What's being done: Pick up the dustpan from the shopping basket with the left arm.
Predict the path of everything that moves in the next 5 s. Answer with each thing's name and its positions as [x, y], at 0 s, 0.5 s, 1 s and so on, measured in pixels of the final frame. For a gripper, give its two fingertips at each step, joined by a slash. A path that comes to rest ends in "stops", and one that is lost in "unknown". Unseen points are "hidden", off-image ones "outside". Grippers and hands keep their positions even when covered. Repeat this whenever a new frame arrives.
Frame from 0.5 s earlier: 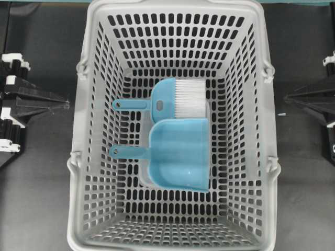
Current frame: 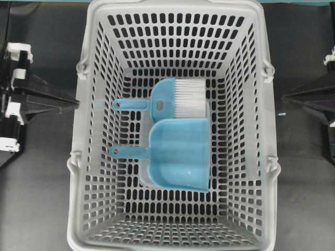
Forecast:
blue dustpan: [171, 154] [171, 154] [171, 154] [171, 154] [171, 154] [177, 147] [183, 134] stops
robot's left gripper: [83, 104]/[82, 109] [107, 107]/[106, 115] [139, 108]/[134, 152] [142, 130]/[137, 167] [139, 138]/[135, 165] [145, 142]/[143, 157] [144, 124]/[143, 142] [146, 126]/[144, 143] [148, 126]/[146, 144] [146, 125]/[144, 143] [145, 126]/[143, 143]
robot's right gripper: [292, 107]/[291, 99] [290, 129]/[286, 91] [299, 131]/[294, 84] [305, 131]/[300, 84] [308, 132]/[303, 86] stops

